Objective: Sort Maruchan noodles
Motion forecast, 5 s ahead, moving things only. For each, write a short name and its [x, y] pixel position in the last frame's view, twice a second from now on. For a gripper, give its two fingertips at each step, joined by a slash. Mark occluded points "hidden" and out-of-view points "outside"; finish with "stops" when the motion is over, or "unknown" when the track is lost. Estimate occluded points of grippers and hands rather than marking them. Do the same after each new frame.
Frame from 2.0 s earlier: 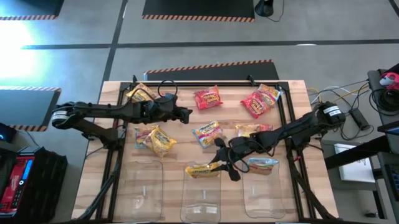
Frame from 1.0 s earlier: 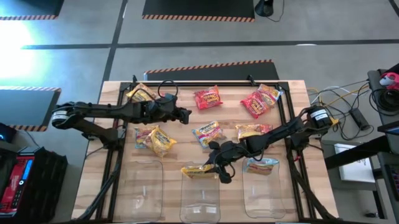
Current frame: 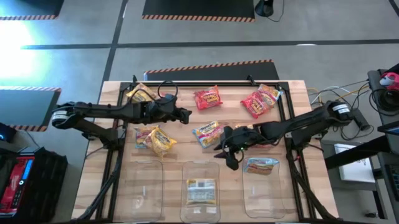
red noodle packet: [208, 98] [208, 98] [208, 98] [208, 98] [208, 98] [208, 98] [208, 98] [208, 98] [208, 98] [210, 103] [214, 110]
robot's left gripper: [187, 111]/[191, 112] [189, 119]/[193, 120] [199, 126]/[203, 127] [197, 112]/[202, 112] [194, 108]/[199, 108] [193, 107]/[198, 108] [191, 105]/[195, 105] [200, 107]/[205, 107] [200, 108]/[205, 108] [206, 120]/[210, 121] [205, 122]/[210, 123]
robot's right gripper: [214, 156]/[214, 150] [228, 140]/[231, 135] [231, 127]/[234, 123] [226, 110]/[230, 107] [215, 104]/[219, 104] [214, 106]/[217, 106] [217, 101]/[220, 101] [219, 103]/[223, 103] stops

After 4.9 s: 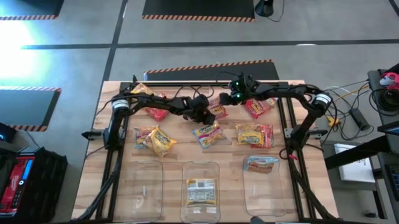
red noodle packet: [214, 110] [214, 110] [213, 110] [213, 110] [214, 109] [214, 109] [217, 109] [224, 110] [231, 107] [232, 96] [231, 93]
robot's left gripper: [206, 122]/[210, 123] [204, 123]/[208, 124] [202, 124]/[206, 125] [202, 124]/[207, 125] [203, 124]/[207, 125] [205, 122]/[209, 123] [207, 114]/[211, 116] [211, 105]/[214, 109] [218, 97]/[220, 102] [222, 93]/[224, 99] [222, 87]/[225, 97]
robot's right gripper: [219, 103]/[223, 103] [219, 107]/[225, 108] [216, 109]/[221, 109] [213, 113]/[218, 112] [212, 115]/[215, 114] [212, 114]/[214, 114] [218, 114]/[220, 113] [228, 114]/[230, 112] [238, 112]/[239, 109] [239, 99]/[240, 95] [241, 99]/[241, 95]

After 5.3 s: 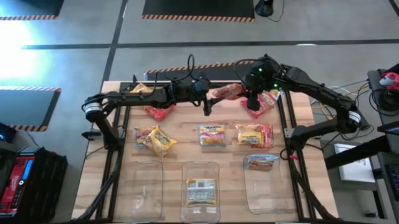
red noodle packet: [229, 92] [225, 95] [224, 95] [224, 96] [227, 95] [228, 93] [230, 89] [231, 85] stops
robot's left gripper: [222, 87]/[225, 97] [223, 87]/[225, 98] [222, 92]/[224, 100] [223, 95]/[224, 101] [223, 94]/[224, 101] [225, 84]/[226, 91] stops
robot's right gripper: [238, 95]/[238, 91] [233, 98]/[233, 93] [232, 99]/[232, 94] [233, 99]/[232, 94] [240, 96]/[241, 88] [256, 98]/[258, 90] [243, 96]/[245, 89] [241, 95]/[242, 87] [240, 97]/[240, 89] [234, 95]/[233, 87] [228, 94]/[227, 86]

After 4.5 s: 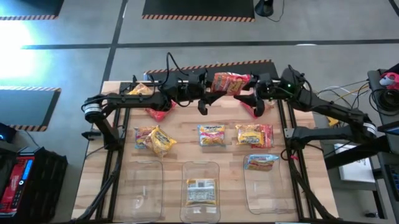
red noodle packet: [230, 83] [230, 83] [229, 82] [229, 84] [230, 90] [238, 104] [243, 115] [246, 123] [242, 118] [237, 115] [233, 110]
robot's left gripper: [226, 83]/[227, 90] [226, 82]/[226, 90] [226, 82]/[226, 90] [226, 82]/[226, 90] [223, 77]/[223, 86] [222, 92]/[222, 100] [220, 99]/[220, 106] [224, 102]/[223, 110] [226, 100]/[228, 109] [227, 101]/[229, 111] [229, 101]/[231, 110]
robot's right gripper: [234, 95]/[233, 87] [228, 94]/[227, 86] [228, 92]/[227, 87] [227, 94]/[227, 90] [233, 98]/[233, 95] [244, 114]/[245, 111] [255, 128]/[255, 125] [255, 131]/[256, 128] [254, 123]/[253, 119] [247, 119]/[247, 115] [239, 111]/[239, 107]

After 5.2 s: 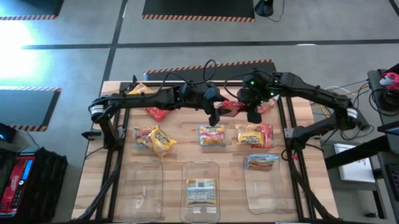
red noodle packet: [231, 109] [229, 111] [227, 111] [226, 112] [218, 116] [197, 129] [174, 146] [158, 160] [154, 165] stops
robot's left gripper: [229, 101]/[231, 110] [230, 104]/[231, 111] [230, 107]/[231, 110] [230, 108]/[231, 111] [220, 111]/[221, 114] [200, 125]/[200, 128] [174, 142]/[174, 145] [157, 159]/[158, 162] [154, 161]/[155, 163] [156, 159]/[157, 162] [157, 159]/[158, 162]
robot's right gripper: [238, 112]/[238, 108] [235, 114]/[234, 110] [236, 115]/[235, 111] [245, 116]/[244, 108] [255, 113]/[256, 105] [250, 120]/[251, 113] [247, 117]/[248, 111] stops

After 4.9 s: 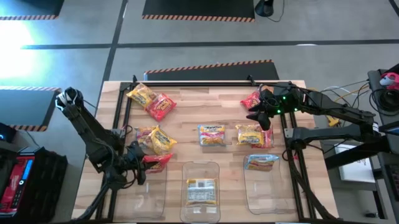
clear plastic container: [146, 188] [148, 185] [150, 182] stops
yellow noodle packet: [160, 141] [160, 141] [160, 139] [160, 139] [160, 139] [160, 139] [160, 139] [161, 139] [166, 141] [170, 143] [171, 143]
robot's left gripper: [157, 159]/[158, 162] [157, 158]/[158, 160] [155, 157]/[158, 162] [155, 158]/[158, 164] [156, 150]/[160, 155] [163, 134]/[169, 138] [158, 132]/[167, 135] [149, 138]/[158, 139] [153, 139]/[162, 139] [164, 136]/[173, 138] [158, 137]/[167, 138]

